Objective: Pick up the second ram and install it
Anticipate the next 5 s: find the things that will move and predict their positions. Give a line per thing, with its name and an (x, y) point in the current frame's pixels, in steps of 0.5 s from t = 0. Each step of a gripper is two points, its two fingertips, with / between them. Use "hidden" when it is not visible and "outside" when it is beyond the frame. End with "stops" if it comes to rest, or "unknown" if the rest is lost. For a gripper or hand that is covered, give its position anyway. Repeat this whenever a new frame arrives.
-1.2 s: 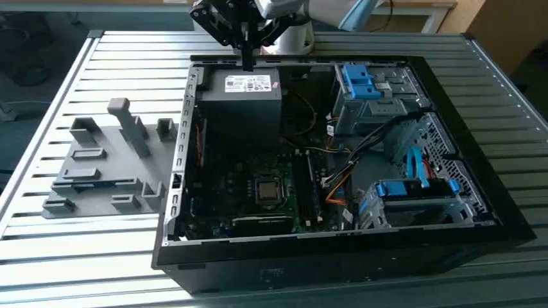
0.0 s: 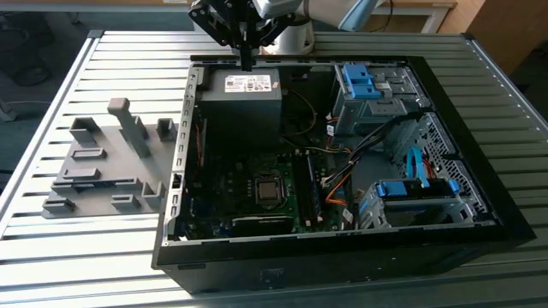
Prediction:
gripper: (248, 71)/(248, 71) (248, 71)/(247, 71) (247, 71)/(247, 71) (242, 71)/(241, 71) (241, 71)/(241, 71) (241, 71)/(240, 71) stops

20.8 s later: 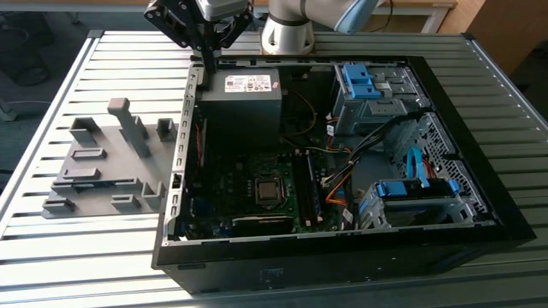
gripper: (214, 72)/(213, 72) (213, 72)/(213, 72) (212, 72)/(212, 72) (211, 72)/(211, 72) (211, 72)/(210, 72) (210, 72)/(210, 72) (209, 72)/(208, 72) (207, 72)/(207, 72) (205, 72)/(205, 72) stops

